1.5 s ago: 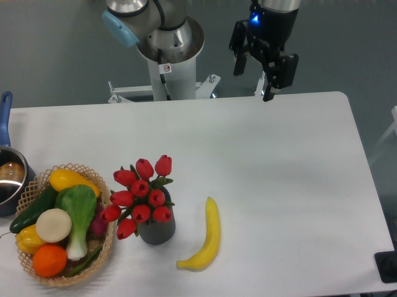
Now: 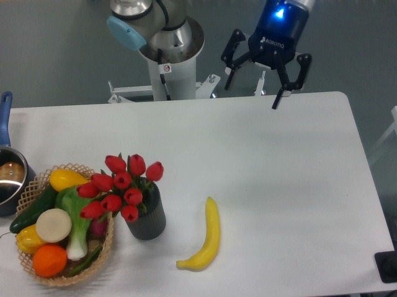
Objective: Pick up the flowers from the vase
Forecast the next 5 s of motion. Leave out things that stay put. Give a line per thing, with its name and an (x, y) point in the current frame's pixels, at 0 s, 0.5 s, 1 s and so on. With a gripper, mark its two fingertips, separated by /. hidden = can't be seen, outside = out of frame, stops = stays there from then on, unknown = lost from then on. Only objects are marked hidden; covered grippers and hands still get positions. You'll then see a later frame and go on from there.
gripper: (277, 105)/(234, 88) (255, 106)/(212, 87) (233, 116)/(194, 97) (199, 138)/(167, 115) (179, 156)/(149, 131) (175, 179)/(146, 155) (165, 187)/(139, 162) (158, 194)/(133, 168) (156, 196)/(128, 169) (148, 198)/(120, 171) (144, 205)/(116, 178)

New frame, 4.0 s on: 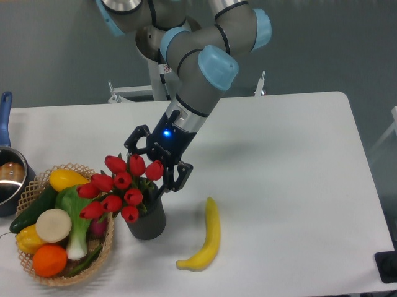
red tulip bouquet: (122, 190) (122, 190) (122, 190) (118, 189) (115, 188) (116, 182) (123, 170) (133, 156) (153, 141) (173, 129) (192, 119)
gripper: (156, 196)/(128, 169) (148, 198)/(120, 171) (144, 205)/(116, 178) (135, 204)/(116, 184) (133, 202)/(118, 186) (132, 198)/(118, 183) (137, 188)/(121, 172) (142, 179)/(125, 161) (164, 162)/(145, 143) (183, 150)/(162, 132) (201, 145)/(178, 127)

